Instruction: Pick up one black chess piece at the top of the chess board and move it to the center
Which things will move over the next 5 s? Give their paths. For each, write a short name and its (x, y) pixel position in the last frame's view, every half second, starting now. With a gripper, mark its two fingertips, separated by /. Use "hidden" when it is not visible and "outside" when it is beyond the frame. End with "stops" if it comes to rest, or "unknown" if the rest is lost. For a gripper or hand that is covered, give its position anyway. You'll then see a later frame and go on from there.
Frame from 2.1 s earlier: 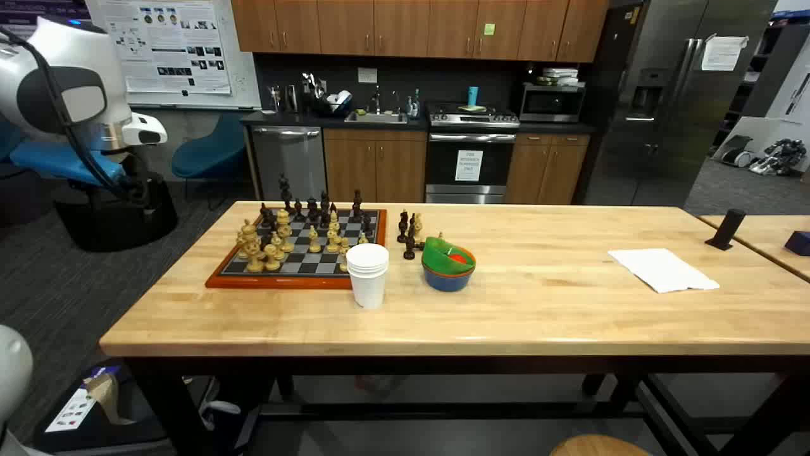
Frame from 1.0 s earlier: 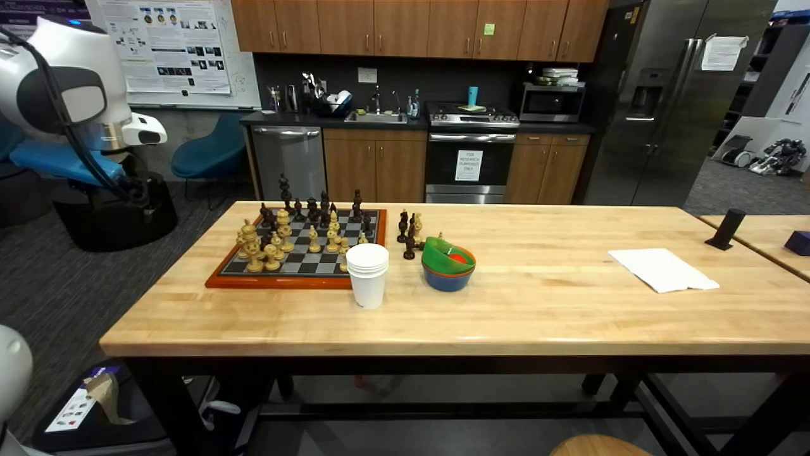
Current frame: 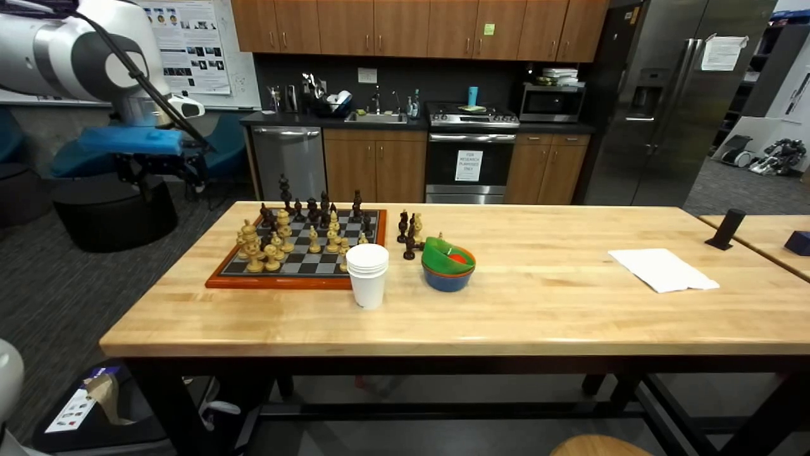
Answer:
gripper: (199, 201)/(154, 200) (226, 184)/(185, 186) (244, 178)/(204, 181) (289, 179)/(254, 183) (307, 185)/(274, 188) (312, 187)/(280, 190) (326, 195)/(293, 196) (330, 196)/(298, 194) (336, 196)/(307, 194) (330, 198)/(318, 197) (328, 198)/(322, 198)

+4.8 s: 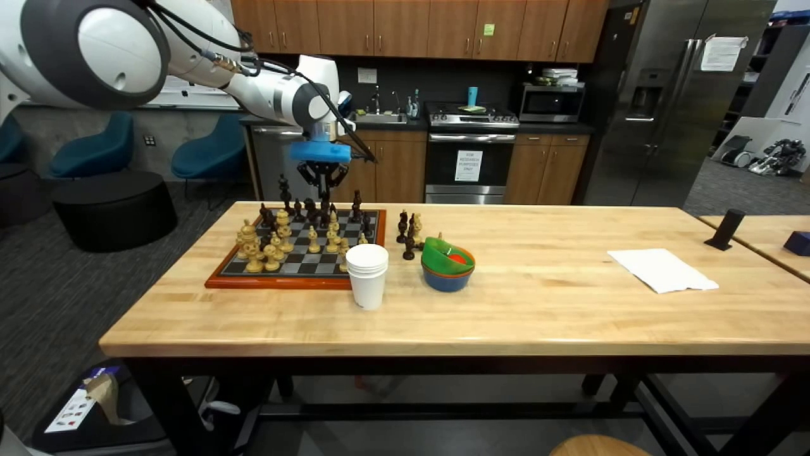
black chess piece: (324, 210) (322, 202) (317, 185) (304, 182) (292, 189) (290, 197) (293, 206) (299, 212) (304, 213) stops
gripper: (328, 198)/(322, 198) (327, 193)/(321, 193) (323, 173)/(317, 172) (306, 174)/(300, 174) (294, 185)/(287, 184) (291, 190)/(284, 189) (295, 198)/(288, 198) (300, 201)/(294, 200) (308, 202)/(301, 202) (311, 203)/(304, 203) (319, 200)/(298, 200)

